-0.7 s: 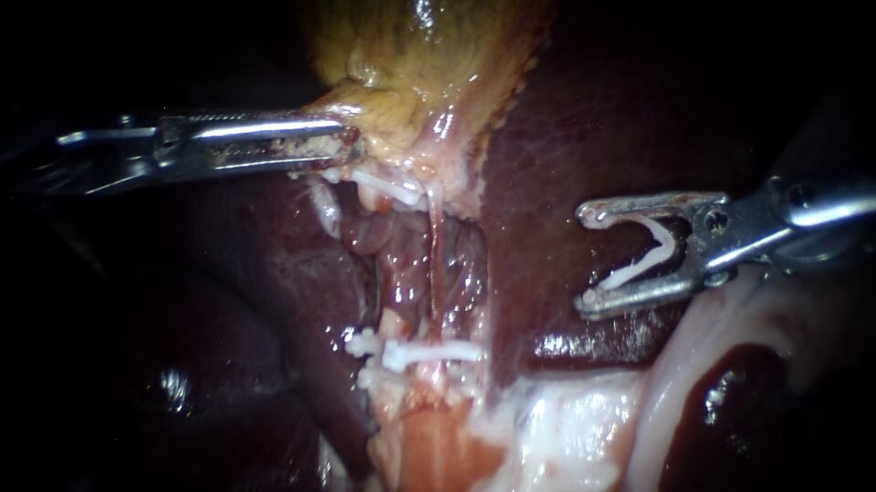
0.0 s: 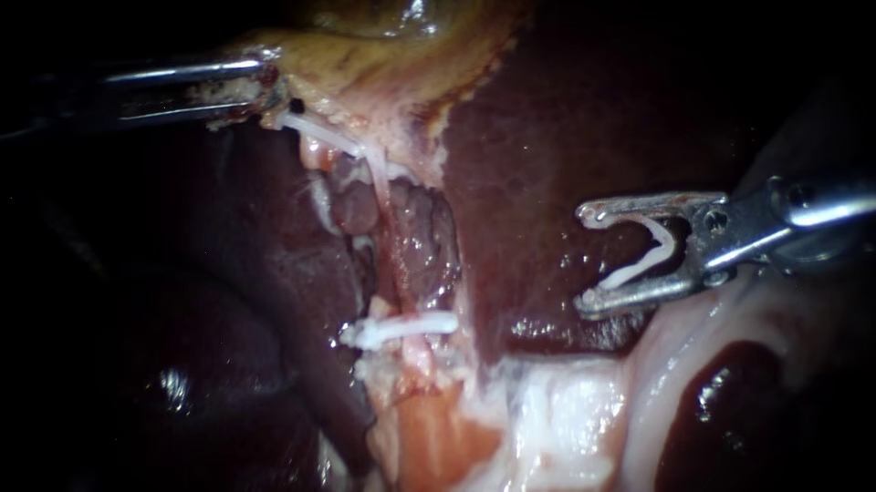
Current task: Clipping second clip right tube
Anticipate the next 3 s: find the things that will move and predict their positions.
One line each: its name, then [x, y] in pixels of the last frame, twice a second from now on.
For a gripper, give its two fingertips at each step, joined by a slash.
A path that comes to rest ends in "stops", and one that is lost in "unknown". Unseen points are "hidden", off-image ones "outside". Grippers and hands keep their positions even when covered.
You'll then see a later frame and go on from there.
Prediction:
white surgical clip: [635, 253] [588, 251] [499, 271] [429, 304] [404, 329] [399, 347] [401, 350]
thin pink tube: [393, 243] [393, 245] [396, 247] [395, 248] [388, 255] [384, 263] [387, 264]
left gripper: [278, 66]/[283, 101] [280, 69]/[286, 107] [285, 73]/[290, 113] stops
right gripper: [579, 213]/[579, 306] [535, 209]/[531, 300] [453, 235]/[436, 320] [389, 271]/[368, 355] [354, 300]/[347, 383] [342, 322]/[338, 402] [344, 329]/[341, 399]

